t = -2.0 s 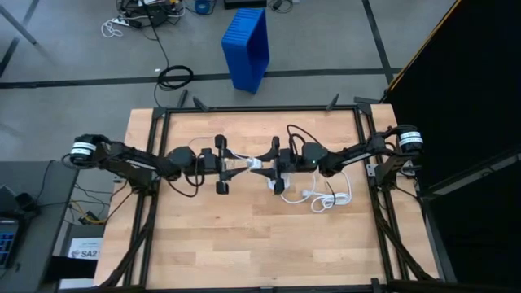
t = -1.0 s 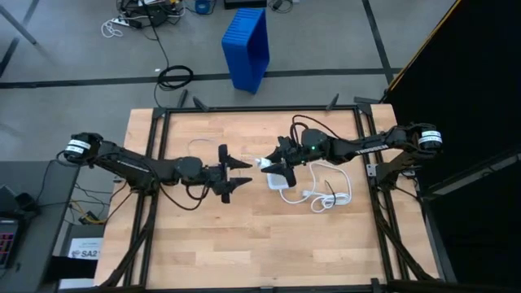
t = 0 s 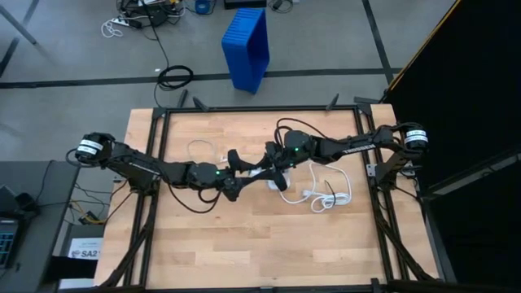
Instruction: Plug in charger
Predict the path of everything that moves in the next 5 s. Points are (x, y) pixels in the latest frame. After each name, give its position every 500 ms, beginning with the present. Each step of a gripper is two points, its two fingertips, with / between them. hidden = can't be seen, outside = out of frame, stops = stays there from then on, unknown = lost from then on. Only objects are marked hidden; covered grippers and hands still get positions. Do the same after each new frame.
robot's right gripper: (253, 177)/(252, 172) (253, 178)/(252, 173) (263, 176)/(259, 161) (274, 170)/(275, 155) (280, 170)/(280, 159) (291, 171)/(291, 158) (284, 179)/(284, 160) (271, 183)/(269, 166) (273, 182)/(271, 168) (273, 181)/(271, 169) (270, 183)/(266, 172)

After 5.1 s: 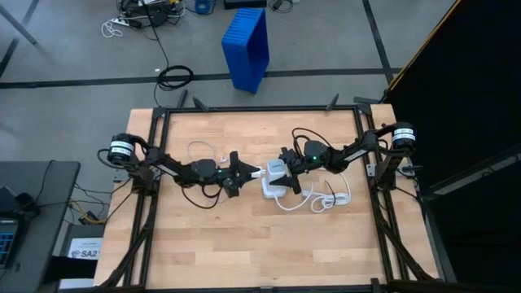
white charger adapter: (256, 173) (257, 174) (257, 177) (258, 179) (258, 181) (258, 185) (257, 187) (256, 183) (256, 174) (256, 170) (256, 169)
white power socket tower: (274, 179) (274, 180) (273, 186) (272, 188) (273, 188) (272, 190) (271, 191) (269, 186) (270, 178) stops
robot's left gripper: (259, 171)/(259, 175) (259, 171)/(259, 175) (261, 173)/(261, 177) (261, 178)/(260, 182) (262, 181)/(261, 186) (262, 181)/(262, 185) (262, 185)/(262, 190) (263, 176)/(262, 185) (262, 172)/(262, 182) (246, 154)/(250, 167) (247, 163)/(247, 175)
robot's right gripper: (269, 182)/(266, 171) (268, 184)/(266, 172) (268, 187)/(265, 176) (265, 189)/(262, 179) (268, 191)/(265, 180) (265, 192)/(262, 180) (265, 197)/(260, 185) (263, 189)/(259, 176) (264, 180)/(263, 166) stops

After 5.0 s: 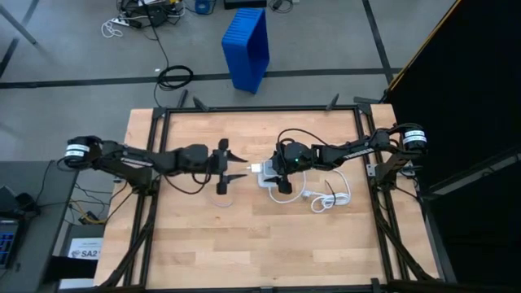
robot's left gripper: (248, 163)/(247, 174) (249, 163)/(249, 175) (256, 163)/(256, 174) (255, 166)/(255, 173) (256, 169)/(255, 176) (258, 167)/(257, 174) (258, 166)/(258, 172) (258, 165)/(257, 172) (257, 163)/(257, 173) (245, 153)/(246, 168) (242, 151)/(243, 165)
robot's right gripper: (265, 179)/(264, 166) (264, 179)/(264, 166) (264, 180)/(263, 167) (264, 181)/(263, 168) (263, 184)/(262, 170) (263, 180)/(263, 166) (264, 180)/(264, 167) (264, 181)/(265, 165) (270, 180)/(271, 162) (277, 180)/(277, 163) (286, 168)/(289, 149)

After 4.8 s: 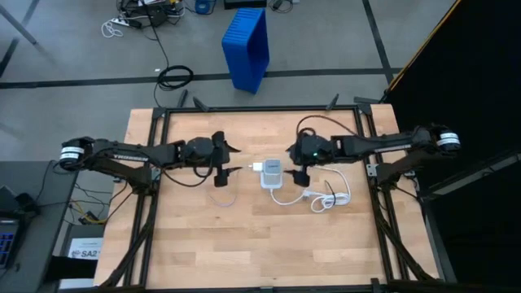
robot's left gripper: (241, 152)/(242, 167) (245, 149)/(246, 163) (248, 149)/(249, 163) (249, 146)/(251, 160) (253, 154)/(252, 168) (255, 156)/(253, 172) (262, 156)/(261, 172) (263, 158)/(262, 170) (262, 162)/(262, 169) stops
robot's right gripper: (285, 170)/(287, 152) (288, 168)/(291, 150) (289, 162)/(293, 145) (284, 163)/(289, 146) (279, 173)/(281, 155) (270, 176)/(271, 158) (270, 176)/(271, 159) (270, 176)/(271, 160) (269, 176)/(270, 162) stops

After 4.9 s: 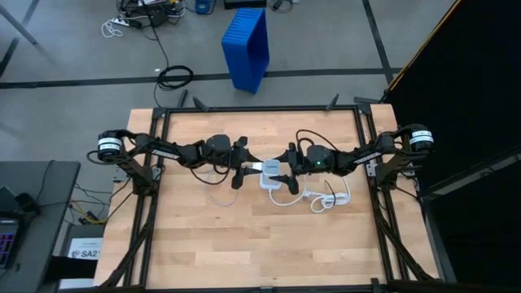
white charger adapter: (257, 166) (248, 165) (247, 164) (248, 167) (252, 169) (253, 177) (247, 173) (249, 174) (260, 177) (268, 175) (266, 176)
thin pale pink USB cable: (219, 177) (216, 177) (215, 175) (215, 174) (215, 170) (213, 165) (211, 163) (212, 162) (215, 163) stops
robot's left gripper: (263, 163)/(262, 170) (254, 163)/(254, 170) (253, 160)/(252, 167) (253, 162)/(252, 169) (257, 161)/(257, 169) (262, 175)/(261, 181) (258, 176)/(258, 181) (251, 172)/(252, 176) (265, 173)/(266, 177) (274, 173)/(274, 177) (274, 178)/(274, 182)
robot's right gripper: (270, 179)/(270, 166) (270, 177)/(271, 164) (270, 178)/(271, 162) (272, 180)/(271, 162) (267, 175)/(267, 160) (265, 179)/(265, 161) (266, 184)/(266, 165) (266, 192)/(267, 170) (265, 186)/(268, 164) (265, 178)/(269, 161) (266, 178)/(267, 169)

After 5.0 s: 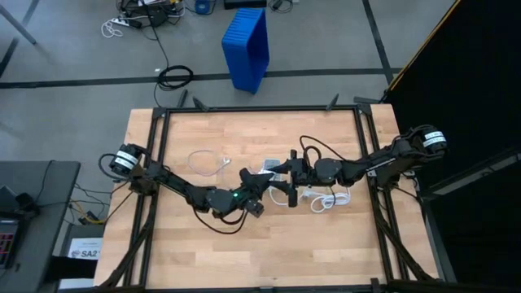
white charger adapter: (266, 176) (268, 175) (269, 174) (269, 176) (269, 176) (269, 177) (271, 177) (278, 171) (290, 162) (295, 157) (296, 159)
thin pale pink USB cable: (217, 165) (218, 166) (218, 167) (218, 168) (218, 168) (216, 167) (214, 167) (215, 175) (216, 184) stops
robot's left gripper: (274, 178)/(274, 182) (274, 181)/(275, 186) (258, 182)/(261, 189) (260, 174)/(262, 181) (263, 176)/(264, 178) (261, 174)/(261, 174) (255, 171)/(255, 171) (242, 166)/(242, 166) (242, 167)/(242, 167) (240, 171)/(240, 173) (241, 165)/(241, 173)
robot's right gripper: (266, 178)/(267, 169) (266, 178)/(266, 172) (266, 176)/(266, 170) (266, 180)/(266, 174) (266, 181)/(266, 175) (266, 181)/(266, 175) (266, 181)/(267, 175) (275, 174)/(276, 168) (286, 166)/(288, 160) (290, 161)/(292, 156) (294, 161)/(297, 157)

